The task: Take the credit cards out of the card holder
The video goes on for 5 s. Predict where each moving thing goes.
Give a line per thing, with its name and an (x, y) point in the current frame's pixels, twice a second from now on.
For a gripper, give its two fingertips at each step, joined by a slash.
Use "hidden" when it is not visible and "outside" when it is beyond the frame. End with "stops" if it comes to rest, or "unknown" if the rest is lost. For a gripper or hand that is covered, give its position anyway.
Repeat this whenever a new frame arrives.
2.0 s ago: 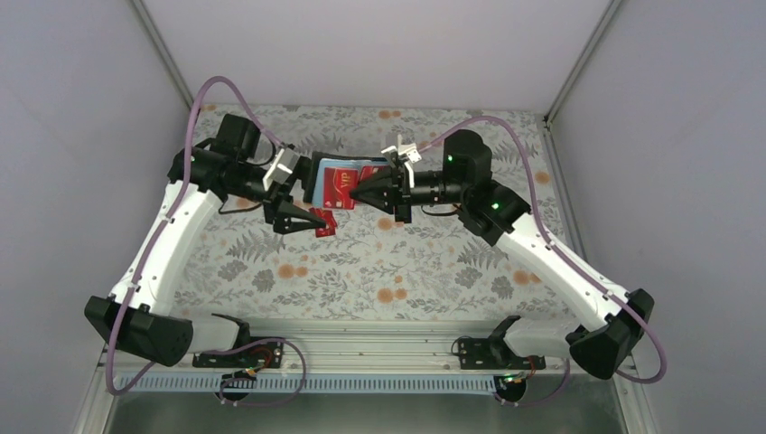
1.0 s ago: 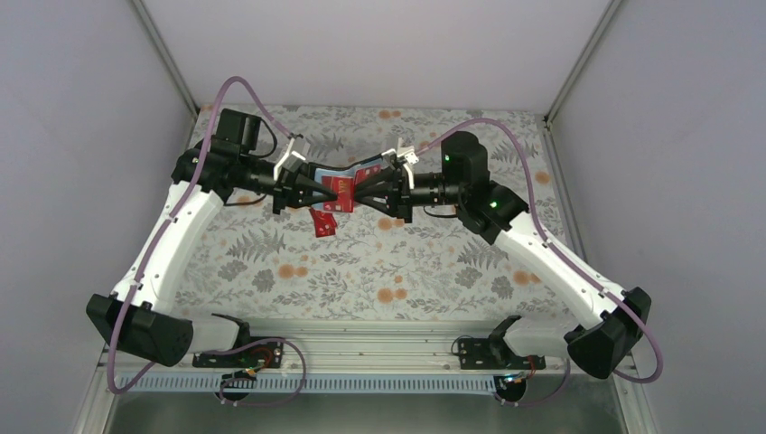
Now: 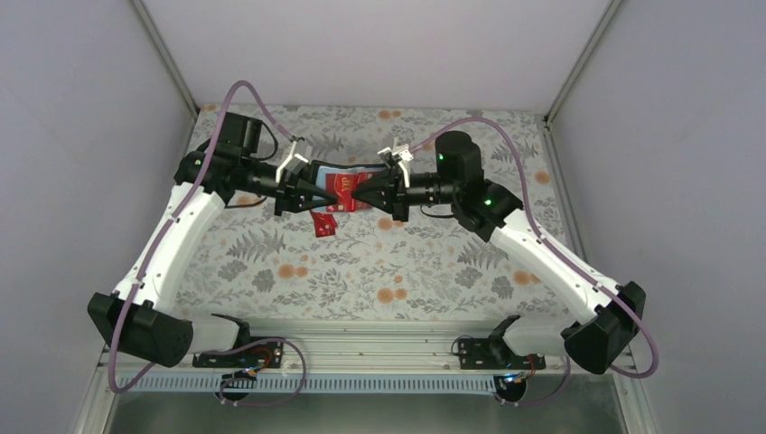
blue card holder: (347, 187) (346, 188) (346, 185) (290, 146) (277, 131) (279, 133) (297, 153) (305, 169) (306, 173) (309, 170) (339, 150)
red credit card: (341, 192) (351, 194) (361, 188) (370, 170) (326, 208) (322, 219) stops
red credit card: (366, 191) (370, 187) (370, 185) (308, 142) (292, 130) (295, 129) (316, 150) (327, 173) (328, 173) (326, 169) (351, 154)
robot's left gripper: (338, 192)/(337, 199) (337, 196)/(336, 199) (336, 190)/(335, 191) (288, 151)/(289, 152) (266, 139)/(266, 139) (271, 142)/(272, 142) (286, 158)/(287, 159) (291, 178)/(291, 179) (291, 178)/(291, 179) (291, 167)/(292, 181) (262, 128)/(279, 142)
robot's right gripper: (353, 192)/(353, 192) (364, 193)/(364, 192) (374, 189)/(374, 188) (383, 170)/(383, 170) (330, 207)/(330, 207) (327, 215)/(337, 217) (352, 176)/(368, 150) (340, 179)/(348, 147) (340, 199)/(339, 158) (331, 166)/(332, 164) (364, 140)/(366, 139)

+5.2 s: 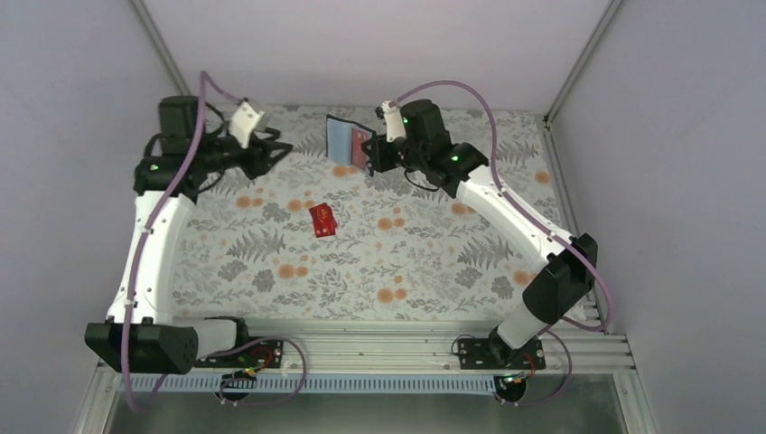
blue card holder: (349, 143) (339, 148) (334, 154) (333, 161) (329, 167) (330, 166) (331, 162) (335, 164) (339, 168) (341, 168) (345, 171)
red credit card: (360, 149) (349, 153) (342, 158) (341, 165) (340, 171) (341, 171) (342, 168) (347, 170) (349, 175) (340, 174) (337, 176)
robot's left gripper: (282, 135)/(293, 147) (335, 158)/(338, 166) (330, 154)/(334, 163) (330, 160)/(331, 163) (327, 169)/(327, 171) (328, 169)/(328, 173) (331, 159)/(331, 171) (332, 157)/(332, 157) (336, 164)/(336, 164) (325, 160)/(325, 160) (324, 163)/(324, 163)
robot's right gripper: (363, 145)/(365, 145) (346, 150)/(348, 150) (346, 155)/(348, 154) (345, 163)/(346, 161) (346, 168)/(347, 166) (346, 169)/(347, 167) (348, 166)/(348, 164) (349, 166)/(350, 164) (346, 180)/(348, 173) (351, 182)/(353, 175) (355, 180)/(355, 178)

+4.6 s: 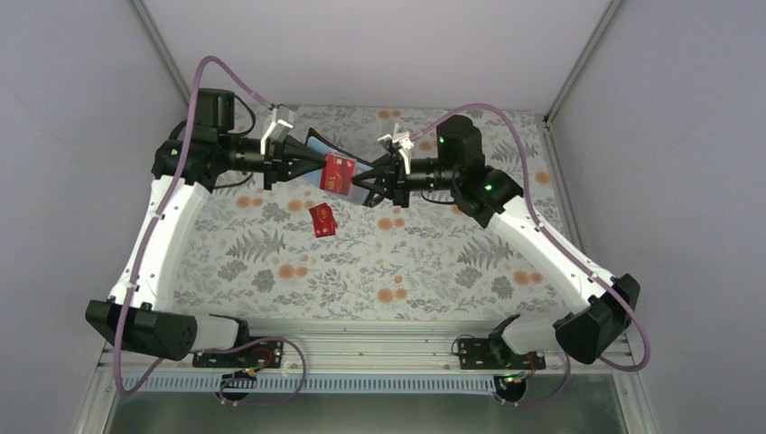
blue card holder: (342, 169) (345, 171) (346, 172) (360, 161) (393, 157) (405, 159) (383, 166) (357, 191) (352, 188) stops
red credit card: (337, 174) (336, 177) (338, 177) (321, 161) (322, 196) (323, 220) stops
robot's left gripper: (325, 161)/(325, 161) (328, 167)/(328, 175) (330, 171)/(330, 174) (314, 159)/(314, 159) (306, 190)/(306, 190) (312, 216)/(323, 210) (307, 158)/(324, 167) (334, 164)/(334, 195) (337, 190)/(337, 191) stops
robot's right gripper: (353, 179)/(353, 178) (354, 182)/(355, 180) (356, 182)/(357, 180) (372, 169)/(373, 168) (416, 159)/(417, 159) (411, 166)/(412, 165) (392, 172)/(393, 171) (367, 197)/(368, 195) (373, 198)/(379, 177) (388, 196)/(396, 171) (372, 189)/(374, 180)

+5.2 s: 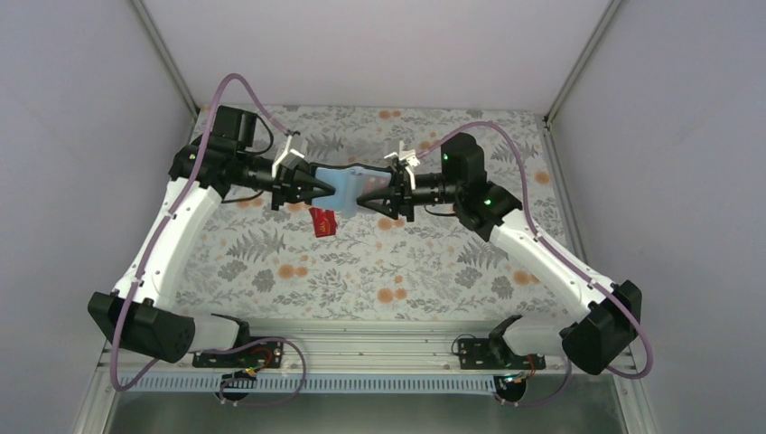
blue card holder: (352, 188) (346, 178) (346, 176) (348, 180) (348, 182) (346, 182) (345, 178) (346, 170) (343, 165) (360, 159) (362, 161)
red credit card: (375, 192) hidden hidden (367, 187) (367, 184) (365, 183) (362, 182) (362, 177) (353, 170) (369, 166) (372, 168)
robot's left gripper: (335, 188)/(335, 189) (336, 174)/(335, 194) (342, 177)/(343, 190) (344, 187)/(344, 188) (343, 190)/(343, 192) (343, 192)/(343, 194) (335, 166)/(339, 194) (325, 156)/(342, 186) (327, 158)/(339, 174) (253, 134)/(271, 143) (335, 154)/(339, 173)
robot's right gripper: (357, 201)/(359, 188) (353, 184)/(353, 182) (345, 181)/(346, 179) (372, 188)/(382, 165) (374, 189)/(383, 170) (360, 186)/(364, 174) (364, 176)/(366, 175) (369, 177)/(371, 177) (347, 171)/(349, 171) (365, 167)/(366, 167) (384, 161)/(386, 161)

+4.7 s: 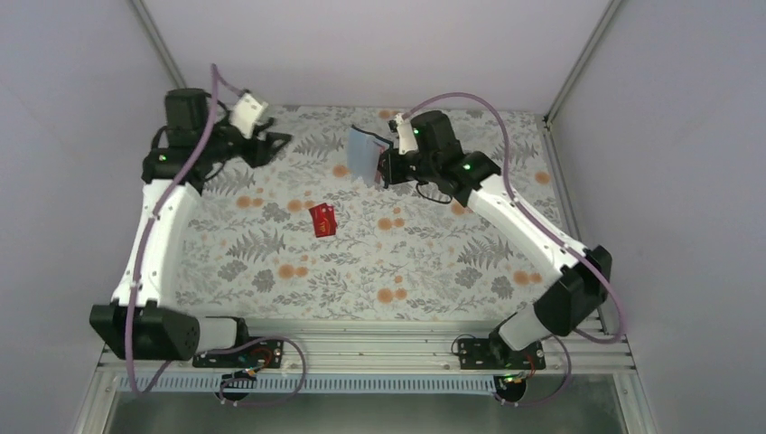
blue card holder: (369, 156) (357, 165) (345, 173) (338, 167) (341, 168) (343, 174) (342, 179) (340, 182) stops
red credit card: (378, 164) (367, 171) (356, 176) (347, 170) (350, 173) (350, 180) (346, 185) (343, 188) stops
robot's left gripper: (277, 122)/(293, 137) (344, 176)/(347, 191) (344, 182)/(346, 191) (334, 166)/(337, 173) (344, 165)/(345, 174) (342, 179)/(342, 179) (335, 182)/(335, 182) (334, 182)/(333, 189) (332, 187)/(332, 187) (330, 187)/(330, 187) (330, 186)/(329, 193)
robot's right gripper: (376, 162)/(378, 162) (376, 178)/(378, 177) (356, 177)/(358, 176) (347, 173)/(348, 172) (350, 174)/(351, 172) (351, 182)/(354, 176) (357, 190)/(362, 179) (358, 189)/(358, 188) stops

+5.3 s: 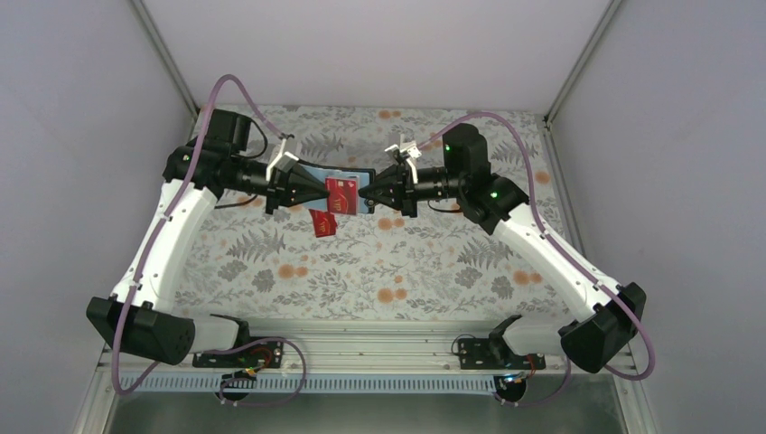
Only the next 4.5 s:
blue card holder: (336, 188) (356, 175) (376, 161) (374, 167) (372, 170) (368, 176) (364, 181) stops
red credit card: (342, 195) (320, 185) (297, 177) (307, 201) (320, 220) stops
white card with black stripe: hidden (364, 182) (380, 169) (378, 173) (377, 176) (372, 182) stops
robot's left gripper: (329, 192)/(329, 192) (318, 181)/(318, 181) (276, 182)/(276, 182) (280, 217)/(280, 217) (310, 217)/(313, 215) (289, 163)/(304, 178) (329, 157)/(334, 187) (336, 134)/(340, 166) (359, 177)/(359, 196) (363, 191)/(363, 193)
robot's right gripper: (360, 191)/(360, 190) (376, 186)/(377, 185) (393, 170)/(393, 169) (390, 176)/(391, 175) (390, 177)/(391, 177) (386, 183)/(387, 182) (383, 189)/(383, 188) stops

